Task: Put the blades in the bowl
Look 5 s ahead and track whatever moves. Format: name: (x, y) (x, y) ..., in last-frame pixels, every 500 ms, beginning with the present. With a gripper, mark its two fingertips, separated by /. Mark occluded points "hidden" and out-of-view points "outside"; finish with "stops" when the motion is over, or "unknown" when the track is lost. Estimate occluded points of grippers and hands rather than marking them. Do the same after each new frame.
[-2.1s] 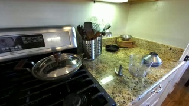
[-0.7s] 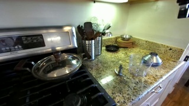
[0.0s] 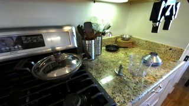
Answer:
gripper: (165, 30)/(155, 32) (161, 31)/(151, 33) (141, 41)/(131, 44) (135, 46)/(124, 49) (134, 49)/(124, 51) (126, 56)/(116, 60) (122, 63)/(113, 65) (123, 63)/(113, 65) (123, 64)/(116, 66) (124, 65)/(116, 67) (123, 66)/(117, 67)

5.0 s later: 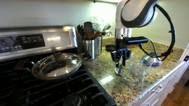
grey chopper blade: (120, 72) (120, 72) (119, 71) (119, 71) (118, 69) (121, 58) (132, 50) (139, 50) (141, 53) (140, 58) (140, 61)
gripper: (123, 66)/(117, 67) (123, 68)/(119, 69) (122, 67)/(119, 68) (121, 67)/(119, 68) (119, 65)/(118, 65) (123, 53)/(121, 54) (135, 44)/(133, 44) (142, 45)/(141, 45) (143, 49)/(142, 50) (142, 54)/(140, 54) (142, 58)/(140, 58)

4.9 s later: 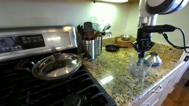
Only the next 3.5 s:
grey chopper blade: (140, 61) (139, 63) (140, 63) (140, 64) (139, 65) (139, 66) stops
gripper: (142, 57)/(140, 57) (141, 59)/(140, 59) (142, 58)/(140, 59) (143, 60)/(141, 60) (141, 61)/(140, 61) (140, 61)/(139, 61) (142, 61)/(137, 62) (144, 59)/(133, 61)

